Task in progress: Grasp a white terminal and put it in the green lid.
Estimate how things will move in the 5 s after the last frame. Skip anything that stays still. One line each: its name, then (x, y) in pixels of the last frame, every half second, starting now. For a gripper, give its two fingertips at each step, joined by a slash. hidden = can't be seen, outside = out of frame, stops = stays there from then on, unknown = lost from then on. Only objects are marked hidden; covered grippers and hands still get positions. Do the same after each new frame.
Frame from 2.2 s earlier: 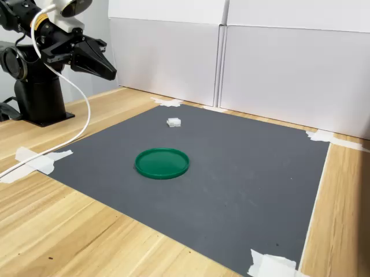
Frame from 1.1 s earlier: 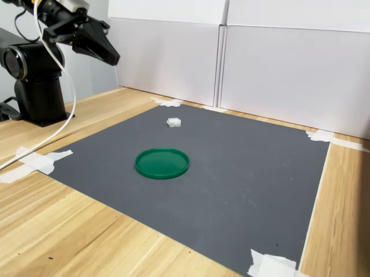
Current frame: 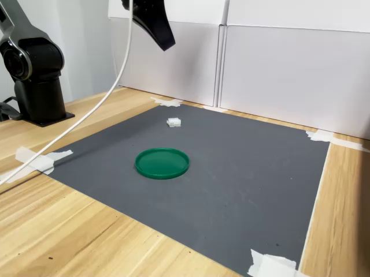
white terminal block: (174, 122) (174, 122) (174, 122) (174, 122) (174, 122) (174, 122) (174, 122) (174, 122) (174, 122) (185, 98) (188, 69)
black gripper: (168, 46)/(170, 47) (165, 58)/(173, 58) (163, 68)/(176, 69) (162, 74)/(180, 78) (165, 89)/(182, 94) (165, 105)/(182, 111) (166, 113)/(184, 121) (167, 116)/(184, 123) (168, 119)/(181, 125) (180, 98)/(191, 100) (184, 69)/(195, 70)

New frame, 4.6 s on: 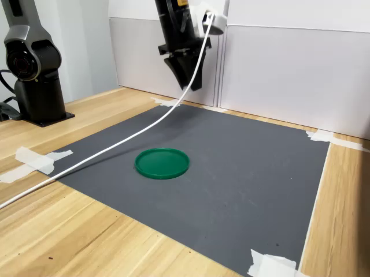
white terminal block: (190, 86) (188, 64) (177, 68) (168, 91) (163, 118) (161, 137) (162, 143) (163, 149) (155, 164) (153, 166) (153, 166)
black gripper: (186, 87)/(197, 89) (184, 64)/(195, 66) (173, 66)/(183, 69) (165, 88)/(173, 93) (160, 114)/(169, 120) (157, 133)/(166, 140) (159, 139)/(168, 146) (160, 145)/(169, 152) (169, 125)/(178, 132) (176, 95)/(181, 98) (154, 57)/(156, 59)

